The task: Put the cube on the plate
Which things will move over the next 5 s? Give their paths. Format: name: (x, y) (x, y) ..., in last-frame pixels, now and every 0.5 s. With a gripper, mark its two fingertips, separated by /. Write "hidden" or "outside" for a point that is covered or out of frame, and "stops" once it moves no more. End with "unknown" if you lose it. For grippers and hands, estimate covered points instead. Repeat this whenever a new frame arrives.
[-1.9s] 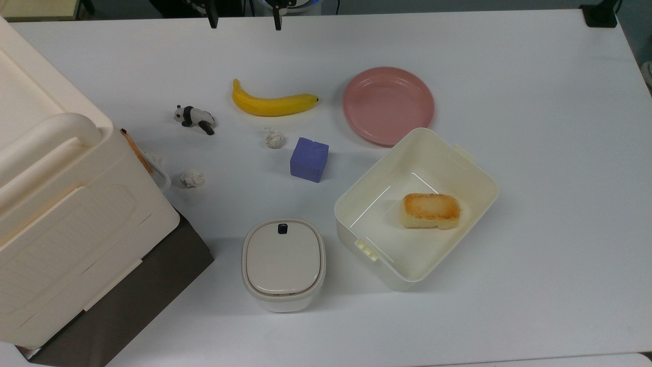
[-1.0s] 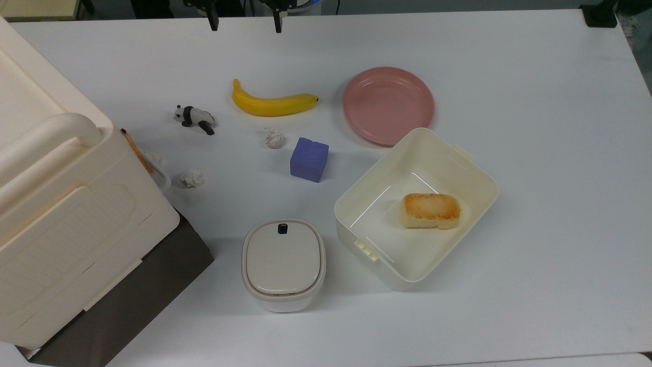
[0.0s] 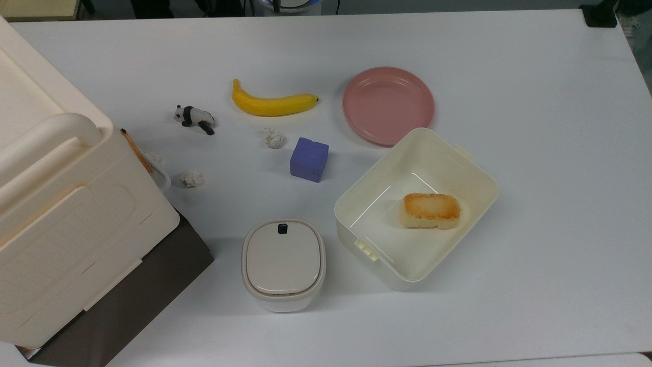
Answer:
purple cube: (309, 160) (309, 160) (309, 160) (309, 160) (309, 160) (309, 160) (311, 159) (316, 159) (323, 161) stops
gripper: (214, 5)/(273, 8) outside (236, 56)/(292, 65) (261, 104)/(311, 114) (271, 131)/(317, 142) (280, 147)/(324, 157) (294, 151)/(324, 157) (304, 154)/(312, 156) (294, 152)/(315, 157) (273, 143)/(317, 155) (292, 141)/(337, 153)

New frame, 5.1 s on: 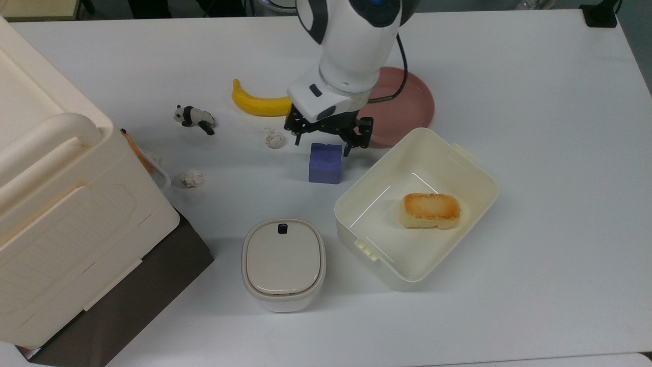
purple cube: (325, 163) (324, 163) (318, 163) (318, 161) (352, 144) (380, 124) (385, 119) stops
gripper: (298, 141)/(342, 152) (297, 146)/(339, 160) (294, 150)/(333, 164) (302, 154)/(327, 164) (340, 133)/(365, 141) (376, 108)/(400, 116) (376, 98)/(414, 112) (354, 100)/(394, 120) (292, 79)/(340, 99) (179, 2)/(234, 27) outside/(172, 1)

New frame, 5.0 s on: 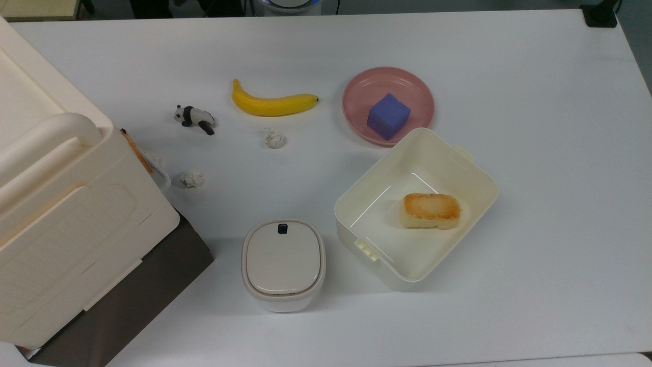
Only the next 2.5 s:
gripper: outside/(175, 2) outside outside (191, 3)/(246, 17) (194, 6)/(252, 14) (195, 8)/(253, 16)

